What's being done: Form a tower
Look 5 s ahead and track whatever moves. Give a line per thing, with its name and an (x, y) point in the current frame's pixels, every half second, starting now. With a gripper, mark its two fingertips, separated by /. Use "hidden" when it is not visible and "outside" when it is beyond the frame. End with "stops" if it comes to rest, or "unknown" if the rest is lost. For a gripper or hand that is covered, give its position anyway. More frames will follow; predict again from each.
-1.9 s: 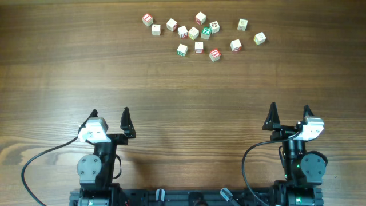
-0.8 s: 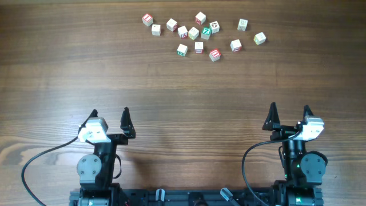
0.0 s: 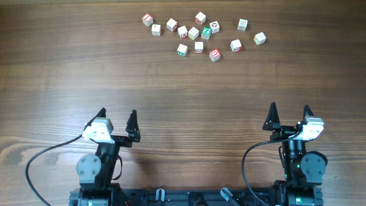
robot's left gripper: (104, 110)/(133, 111) (111, 87)/(139, 88) (122, 67)/(147, 67) (110, 22)/(139, 19) (120, 14)/(148, 12) (172, 31)/(193, 35) (180, 49)/(190, 51) (175, 48)/(181, 49) (186, 79)/(191, 80) (190, 87)/(196, 87) (193, 90)/(199, 90)

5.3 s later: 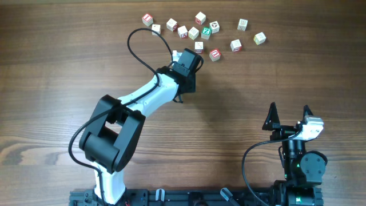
robot's left gripper: (178, 82)/(187, 83) (162, 74)/(190, 74) (146, 58)/(179, 55) (140, 25)/(170, 21) (187, 36)/(207, 37) (200, 52)/(203, 53) (182, 40)/(207, 40) (193, 46)/(204, 45) (184, 42)/(191, 42) (180, 75)/(186, 75) (181, 79)/(187, 79)

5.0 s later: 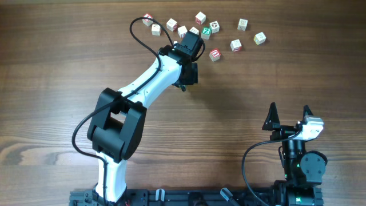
robot's left gripper: (181, 79)/(187, 79) (178, 80)/(186, 79) (177, 80)/(186, 79) (169, 79)/(195, 75) (111, 79)/(144, 70) (88, 85)/(123, 70) (50, 112)/(89, 92) (47, 118)/(86, 98) stops
robot's right gripper: (273, 103)/(304, 106) (273, 103)/(304, 106) (273, 103)/(304, 106) (273, 103)/(304, 106) (270, 102)/(287, 106) (262, 102)/(271, 113) (188, 67)/(215, 69) (170, 73)/(196, 72) (173, 83)/(187, 82) (185, 81)/(192, 81) (188, 79)/(195, 79)

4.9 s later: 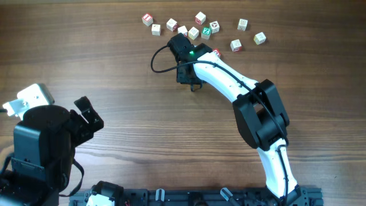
block with red U face: (215, 55) (215, 55) (215, 55) (215, 55) (215, 55) hidden (215, 55) (214, 56) (213, 56) (214, 59) (207, 80)
robot's right gripper: (188, 78)/(195, 78) (186, 77)/(196, 78) (189, 79)/(195, 79) (190, 79)/(197, 79) (186, 80)/(202, 80) (178, 64)/(207, 66) (213, 37)/(238, 47) (205, 38)/(218, 55) (209, 44)/(227, 55) (214, 50)/(221, 53) (215, 51)/(224, 53)

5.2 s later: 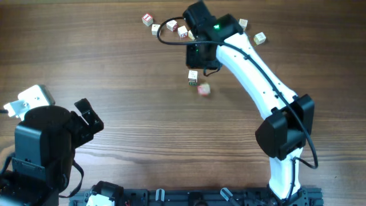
block with red U face: (204, 89) (223, 97) (228, 98) (224, 87) (204, 72) (187, 31) hidden (259, 8) (220, 36) (192, 62) (190, 70)
robot's right gripper: (194, 64)/(205, 64) (212, 61)/(231, 66) (214, 94)/(235, 92) (227, 99)/(233, 99) (195, 71)/(201, 72) (184, 53)/(191, 55) outside (315, 23)/(327, 24) (197, 43)/(205, 43) (186, 67)/(194, 67) (188, 66)/(194, 67)

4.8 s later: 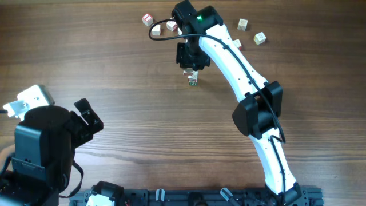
robot's right gripper: (186, 68)/(193, 68) (191, 65)/(198, 67) (191, 69)/(197, 71) stops

